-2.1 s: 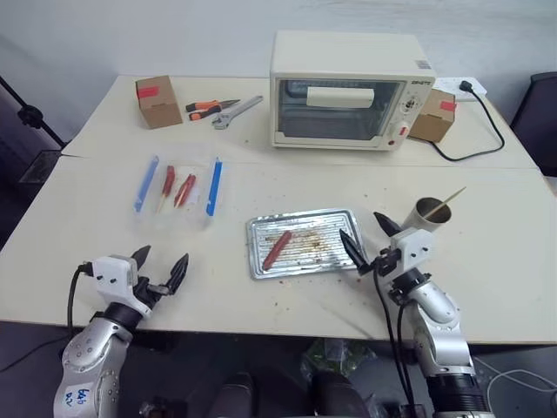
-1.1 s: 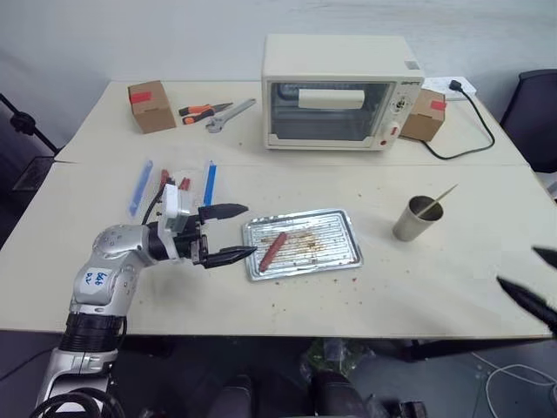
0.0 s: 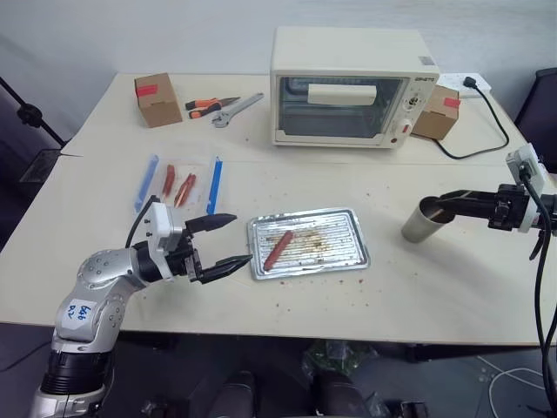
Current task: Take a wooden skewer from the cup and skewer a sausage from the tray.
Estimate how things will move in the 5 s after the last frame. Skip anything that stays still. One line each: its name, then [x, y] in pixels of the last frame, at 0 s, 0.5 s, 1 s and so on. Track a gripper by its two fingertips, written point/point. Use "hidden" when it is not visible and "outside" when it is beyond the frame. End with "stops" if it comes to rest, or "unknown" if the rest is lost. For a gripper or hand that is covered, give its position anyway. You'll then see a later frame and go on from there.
wooden skewer: [440, 208] [458, 187] [370, 192] [335, 207] [318, 212] [278, 219] [224, 228] [184, 239] [191, 244] [196, 245] [205, 243]
left gripper: [237, 217]/[253, 256] [241, 213]/[256, 253] [269, 211]/[283, 253] [288, 207]/[298, 235] [306, 212]/[310, 221] [268, 220]/[271, 226] [210, 232]/[214, 236] [173, 245]/[177, 248] [182, 249]/[185, 252] [189, 248]/[191, 252] [194, 248]/[198, 252]
right gripper: [435, 202]/[440, 197] [474, 162]/[475, 159] [393, 157]/[394, 153] [356, 175]/[357, 171] [338, 185]/[339, 181] [349, 223]/[352, 208] [346, 260]/[349, 231] [300, 271]/[296, 230] [276, 265]/[271, 231] [275, 257]/[272, 240] [272, 259]/[270, 246]

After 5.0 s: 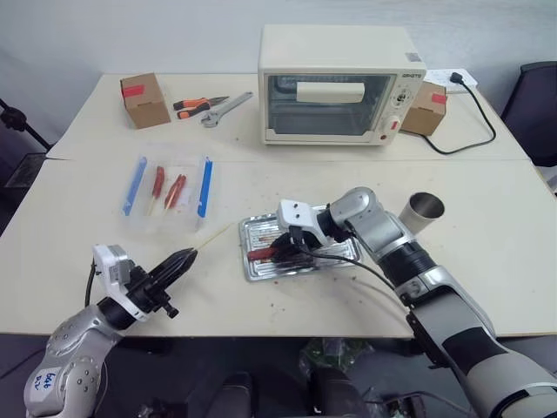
wooden skewer: [205, 243] [238, 263] [252, 265] [254, 264] [255, 264] [256, 265] [257, 264] [259, 264] [259, 265] [259, 266] [267, 265]
red sausage: [272, 253] [304, 246] [308, 259] stops
left gripper: [194, 248]/[198, 252] [219, 267]/[222, 273] [234, 265]/[237, 271] [236, 264]/[238, 270] [237, 265]/[239, 271] [238, 266]/[240, 272] [239, 265]/[241, 271] [241, 264]/[243, 270] [241, 265]/[243, 271] [240, 266]/[243, 272] [248, 265]/[250, 271]
right gripper: [272, 259]/[270, 246] [304, 252]/[302, 240] [309, 265]/[307, 253] stops

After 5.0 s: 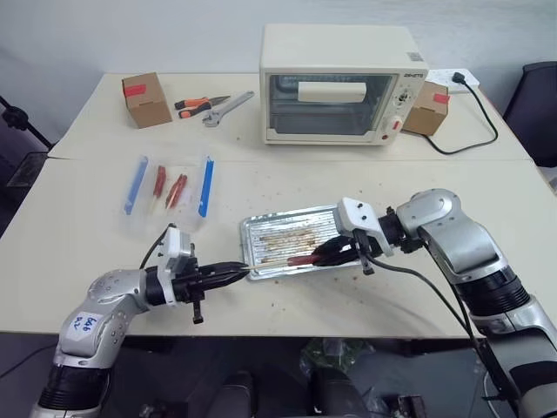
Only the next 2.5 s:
wooden skewer: [267, 265] [272, 263] [282, 256] [273, 253] [212, 224] [164, 158]
red sausage: [312, 259] [308, 257] [306, 253] [294, 249] [231, 215] [169, 145]
left gripper: [248, 265]/[250, 271] [254, 262]/[256, 268] [265, 256]/[267, 261] [255, 253]/[258, 259] [197, 231]/[200, 234] [157, 172]/[161, 173]
right gripper: [312, 265]/[312, 253] [308, 263]/[307, 252] [306, 259]/[305, 247] [313, 264]/[311, 246] [346, 274]/[345, 231] [357, 225]/[388, 192]

